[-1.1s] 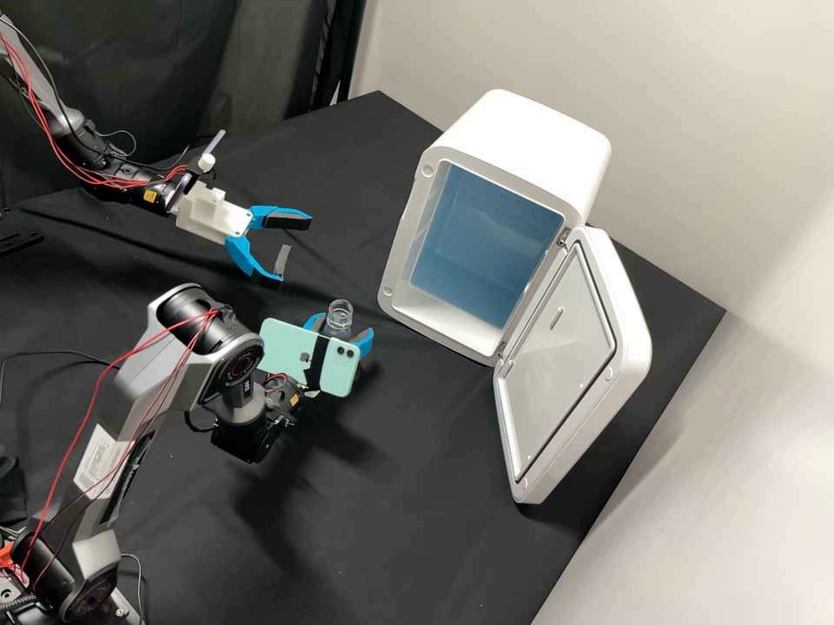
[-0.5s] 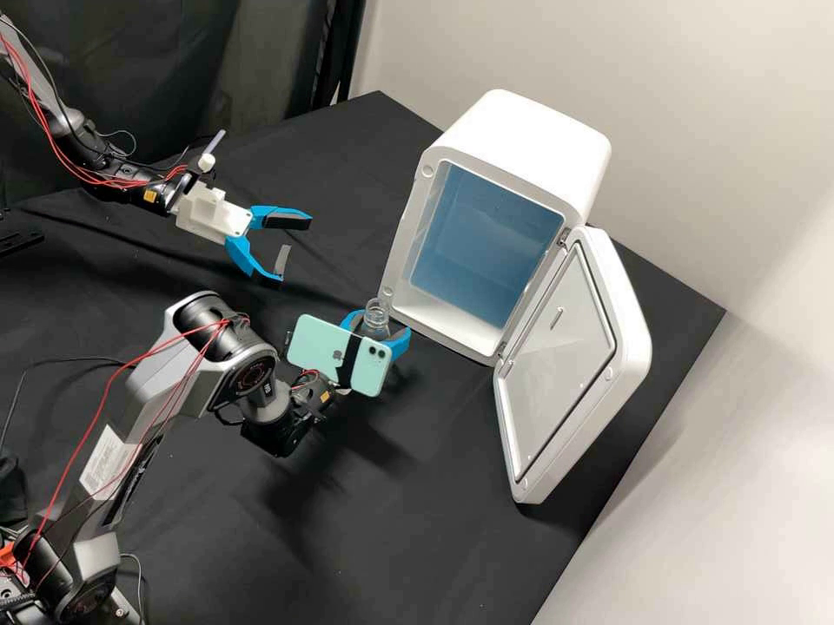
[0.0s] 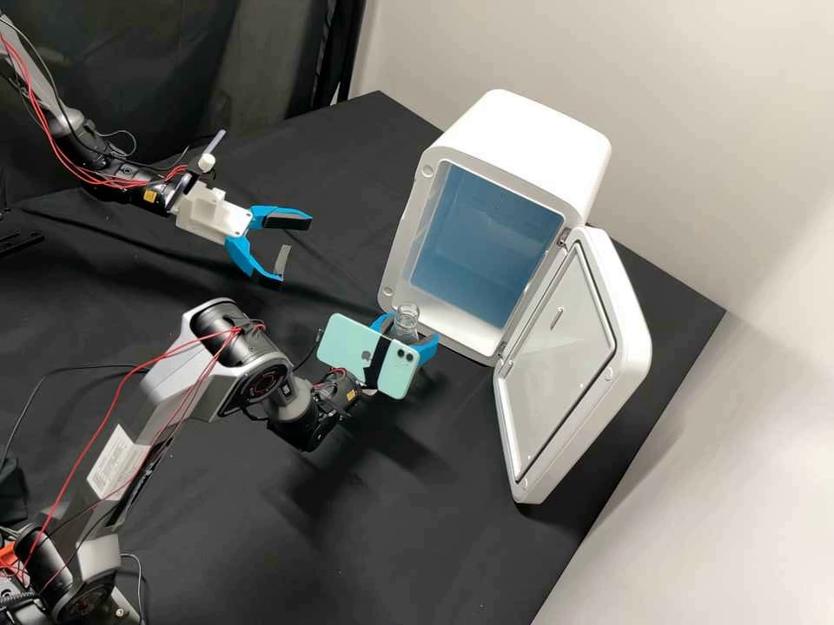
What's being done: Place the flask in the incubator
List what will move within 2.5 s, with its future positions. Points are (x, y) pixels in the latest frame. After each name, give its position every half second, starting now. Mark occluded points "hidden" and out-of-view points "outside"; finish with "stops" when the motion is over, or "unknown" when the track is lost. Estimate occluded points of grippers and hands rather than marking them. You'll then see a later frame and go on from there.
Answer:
clear glass flask: (403, 335) (422, 326) (441, 310) (455, 304) (462, 299) (451, 283)
robot's right gripper: (409, 339) (426, 330) (453, 308) (462, 308) (466, 300) (450, 279)

